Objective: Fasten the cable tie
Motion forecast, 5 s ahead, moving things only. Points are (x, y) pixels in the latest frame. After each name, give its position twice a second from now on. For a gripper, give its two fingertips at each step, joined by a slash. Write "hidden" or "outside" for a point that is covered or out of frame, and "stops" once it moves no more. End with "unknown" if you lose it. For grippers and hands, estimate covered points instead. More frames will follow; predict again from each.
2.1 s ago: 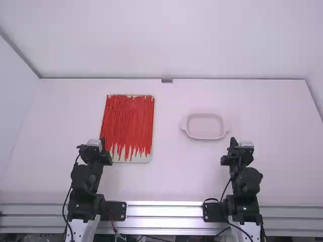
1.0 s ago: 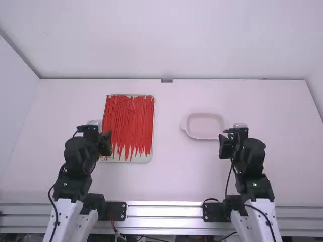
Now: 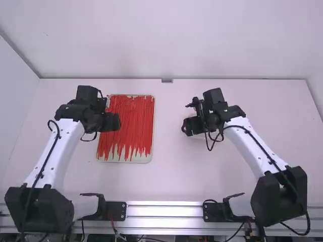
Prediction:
robot's left gripper: (101, 127)/(120, 125) (102, 121)/(123, 118) (102, 116)/(123, 114) (111, 102)/(130, 100) (125, 105)/(143, 104) (130, 106)/(140, 105) (131, 109)/(137, 109) (131, 108)/(136, 107) (131, 107)/(135, 107) (131, 110)/(135, 110) (131, 111)/(135, 111)
robot's right gripper: (182, 129)/(198, 125) (181, 125)/(200, 121) (183, 122)/(203, 118) stops

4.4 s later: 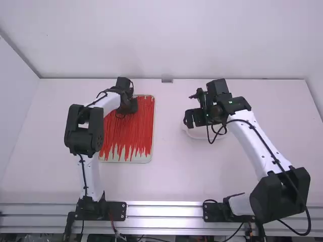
red cable tie: (128, 126) (128, 126) (128, 126) (128, 126) (128, 126) (128, 126) (125, 124) (119, 122) (114, 120) (129, 119) (145, 118)
robot's left gripper: (131, 110)/(135, 110) (131, 111)/(135, 110) (132, 110)/(134, 110) (132, 111)/(134, 110) (133, 111)/(133, 111) (132, 111)/(132, 111) (129, 91)/(130, 91) (120, 81)/(120, 81) (109, 94)/(109, 94) (114, 94)/(115, 94) (139, 85)/(139, 85)
robot's right gripper: (184, 121)/(204, 117) (184, 121)/(204, 118) (184, 121)/(204, 118) (184, 121)/(204, 118) (185, 121)/(204, 118) (184, 121)/(204, 117) (184, 121)/(204, 117) (182, 118)/(202, 115) (174, 112)/(192, 107) (154, 116)/(169, 106) (145, 112)/(155, 101)

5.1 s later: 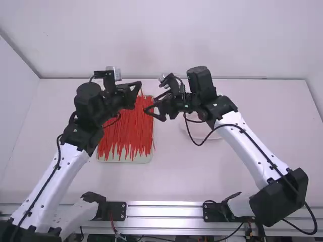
red cable tie: (148, 118) (151, 117) (154, 116) (160, 109) (169, 94) (172, 84) (166, 80) (165, 80) (164, 81) (162, 84) (158, 87)
robot's left gripper: (140, 83)/(140, 83) (140, 78)/(140, 78) (142, 76)/(142, 76) (132, 76)/(148, 75) (127, 53)/(140, 63) (159, 48)/(162, 67) (165, 50)/(165, 65) (165, 55)/(165, 60) (165, 57)/(165, 57) (158, 52)/(158, 52) (156, 55)/(156, 55)
robot's right gripper: (145, 110)/(154, 100) (146, 107)/(151, 103) (148, 105)/(148, 105) (159, 99)/(159, 99) (173, 86)/(173, 86) (169, 82)/(169, 82) (164, 78)/(164, 78) (163, 79)/(163, 79) (163, 79)/(163, 79) (170, 88)/(171, 67) (172, 93)/(174, 72)

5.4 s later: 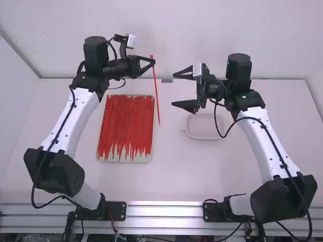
red cable tie: (155, 89) (153, 99) (152, 95) (152, 97) (153, 97) (155, 96) (155, 92) (155, 88) (154, 84) (155, 81) (157, 87)
robot's left gripper: (154, 61)/(154, 61) (149, 68)/(149, 68) (149, 62)/(149, 62) (149, 63)/(149, 63) (151, 64)/(151, 64) (153, 64)/(153, 64) (153, 63)/(153, 63) (153, 69)/(153, 69) (153, 72)/(153, 72) (153, 72)/(153, 72) (156, 76)/(156, 76)
robot's right gripper: (172, 103)/(173, 76) (173, 105)/(173, 75) (161, 110)/(157, 87) (159, 114)/(156, 98) (155, 118)/(153, 106) (155, 115)/(154, 109) (154, 112)/(154, 112) (155, 107)/(155, 107) (154, 102)/(154, 102) (154, 81)/(154, 81) (156, 95)/(156, 95)

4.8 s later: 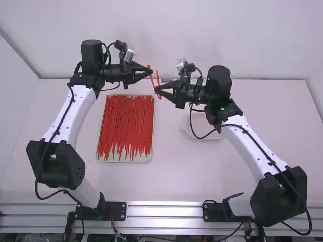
red cable tie: (156, 84) (159, 93) (160, 94) (161, 93) (161, 93) (161, 93) (161, 93) (162, 94) (164, 94) stops
robot's left gripper: (153, 71)/(153, 71) (162, 80)/(162, 80) (162, 81)/(162, 81) (162, 80)/(162, 80) (162, 81)/(162, 81) (162, 81)/(162, 81) (162, 82)/(162, 82) (165, 82)/(165, 82) (165, 83)/(165, 83) (167, 85)/(167, 85) (167, 88)/(167, 88)
robot's right gripper: (156, 90)/(156, 90) (154, 103)/(154, 103) (154, 103)/(154, 103) (156, 100)/(156, 100) (156, 99)/(156, 99) (156, 99)/(156, 99) (157, 99)/(157, 99) (157, 98)/(157, 98) (161, 96)/(161, 96) (161, 94)/(161, 94) (161, 93)/(161, 93)

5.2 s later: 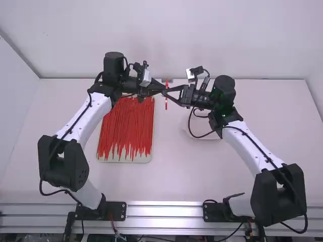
red cable tie: (167, 94) (168, 97) (169, 99) (171, 101) (172, 103) (172, 106) (172, 110) (172, 108) (173, 99) (174, 90) (173, 83)
robot's left gripper: (169, 89)/(169, 89) (169, 89)/(169, 89) (172, 94)/(172, 94) (175, 95)/(175, 95) (177, 97)/(177, 97) (176, 100)/(176, 100) (174, 113)/(174, 113) (172, 123)/(172, 123) (174, 109)/(174, 109) (173, 104)/(173, 104) (174, 101)/(173, 104)
robot's right gripper: (163, 92)/(163, 92) (168, 90)/(169, 92) (174, 84)/(174, 86) (174, 84)/(174, 86) (174, 85)/(174, 85) (173, 87)/(173, 87) (173, 88)/(173, 88) (178, 86)/(178, 86) (180, 84)/(180, 87) (173, 91)/(173, 93) (169, 93)/(169, 93)

